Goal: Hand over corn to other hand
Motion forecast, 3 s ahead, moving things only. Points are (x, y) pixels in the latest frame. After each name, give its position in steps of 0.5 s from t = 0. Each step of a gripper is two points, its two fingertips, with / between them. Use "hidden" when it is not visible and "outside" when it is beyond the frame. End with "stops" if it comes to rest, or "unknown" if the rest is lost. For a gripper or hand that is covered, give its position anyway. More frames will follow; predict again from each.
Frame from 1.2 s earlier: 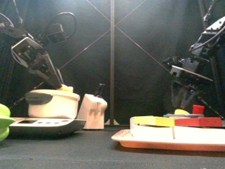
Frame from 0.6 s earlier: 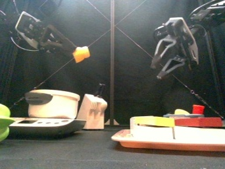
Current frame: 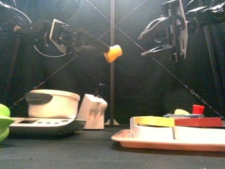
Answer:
yellow corn piece: (113, 54) (127, 53) (137, 53) (140, 53) (140, 54) (142, 57) (144, 59)
left gripper: (108, 50)/(108, 52) (123, 50)/(122, 52) (134, 49)/(133, 52) (138, 49)/(136, 52) (138, 50)/(136, 53) (139, 49)/(136, 53) (140, 47)/(136, 53)
right gripper: (138, 39)/(142, 55) (138, 41)/(141, 56) (137, 43)/(142, 57) (138, 44)/(142, 58) (139, 46)/(143, 58) (141, 49)/(146, 59) (144, 51)/(149, 61)

